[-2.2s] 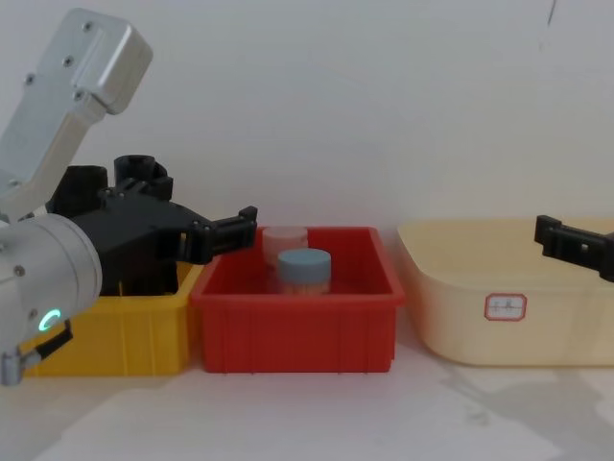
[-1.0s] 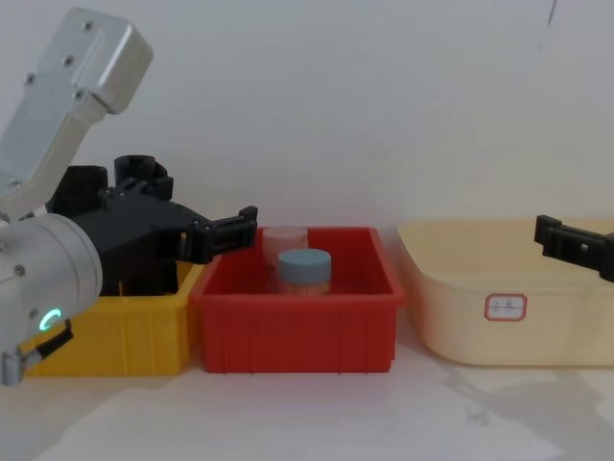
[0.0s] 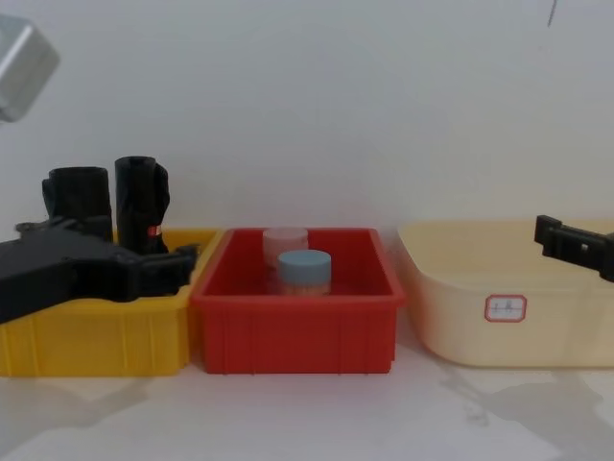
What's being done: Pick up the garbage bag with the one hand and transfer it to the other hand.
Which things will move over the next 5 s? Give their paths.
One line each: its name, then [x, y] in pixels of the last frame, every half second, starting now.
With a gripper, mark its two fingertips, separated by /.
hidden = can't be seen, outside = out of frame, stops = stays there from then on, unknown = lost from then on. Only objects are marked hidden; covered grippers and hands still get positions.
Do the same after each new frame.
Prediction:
black garbage bag roll: [83, 252] [83, 252] [83, 252] [83, 252] [83, 252] [84, 251] [102, 235] [133, 206] [165, 177] [231, 136] [327, 86]
left gripper: [190, 265]/[100, 231] [139, 258]/[54, 228] [104, 253]/[26, 225] [86, 250]/[18, 225] [101, 242]/[39, 220] [115, 234]/[63, 214] [129, 213]/[90, 195] [156, 180]/[123, 162] [182, 147]/[157, 129] [241, 98]/[221, 82] [326, 34]/[312, 22]

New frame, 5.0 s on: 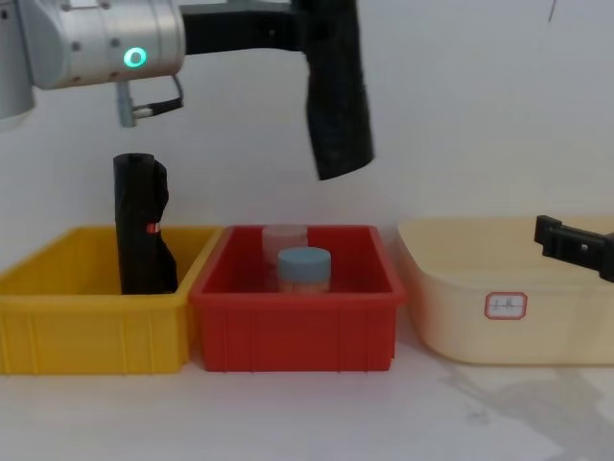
black garbage bag roll: [334, 83] [367, 82] [399, 82] [414, 82] [416, 83] [412, 81] [399, 79] [398, 80] [400, 82] [402, 84] [397, 83]
left gripper: [332, 30]/[318, 18] [366, 24]/[352, 13] [401, 18]/[386, 8] [416, 15]/[401, 6] [418, 15]/[403, 6] [418, 15]/[403, 6] [418, 15]/[403, 6] [418, 15]/[403, 6] [418, 15]/[403, 6] [418, 15]/[403, 6] [425, 15]/[401, 5]
right gripper: [541, 230]/[612, 215] [514, 201]/[593, 186] [487, 172]/[572, 157] [431, 136]/[518, 120] [376, 103]/[461, 84] [355, 91]/[437, 65] [344, 111]/[424, 80] [348, 115]/[415, 88] [355, 113]/[407, 93] [363, 110]/[398, 99] [360, 104]/[391, 94]

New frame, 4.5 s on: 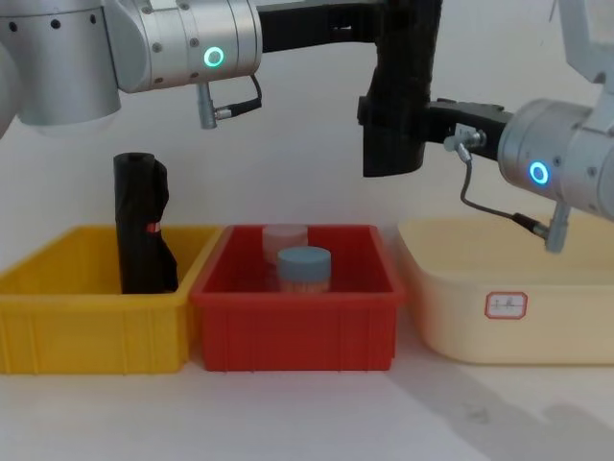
black garbage bag roll: [402, 84] [397, 83] [391, 82] [386, 81] [399, 81] [431, 73] [473, 74] [496, 156] [513, 250] stops
left gripper: [418, 15]/[403, 6] [425, 15]/[401, 5] [431, 14]/[398, 5] [437, 13]/[396, 5] [435, 13]/[378, 4] [410, 13]/[347, 4] [355, 34]/[287, 24] [290, 58]/[215, 43] [226, 80]/[145, 61] [194, 88]/[111, 67] [183, 90]/[99, 68]
right gripper: [363, 110]/[398, 99] [360, 104]/[391, 94] [357, 97]/[383, 89] [354, 90]/[376, 85] [367, 91]/[389, 85] [397, 91]/[419, 85] [442, 96]/[468, 90] [463, 110]/[514, 97] [476, 125]/[555, 105] [462, 129]/[540, 107] [406, 144]/[479, 118]

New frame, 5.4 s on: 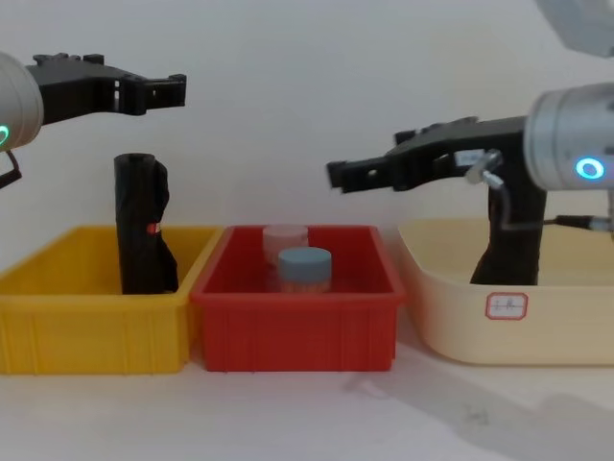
toothpick jar with blue lid: [304, 295] [304, 295] [304, 295] [304, 295] [304, 295] [304, 295] [303, 294] [302, 284] [308, 208] [364, 134] [438, 211]
right gripper: [332, 177]/[401, 146] [298, 198]/[360, 171] [263, 218]/[319, 196] [252, 234]/[299, 219] [264, 253]/[303, 237] [272, 271]/[307, 252] [277, 282]/[301, 267] [276, 270]/[296, 258] [285, 186]/[305, 179] [340, 79]/[364, 71] [403, 26]/[443, 22]

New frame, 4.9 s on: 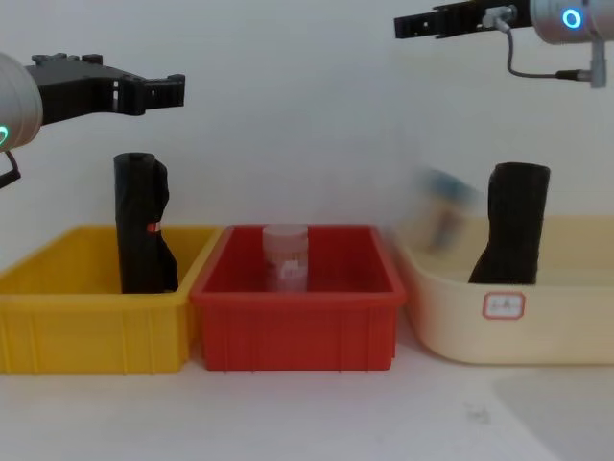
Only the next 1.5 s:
right gripper: [397, 28]/[436, 23] [426, 20]/[468, 15] [416, 50]/[471, 45] [400, 115]/[474, 109]

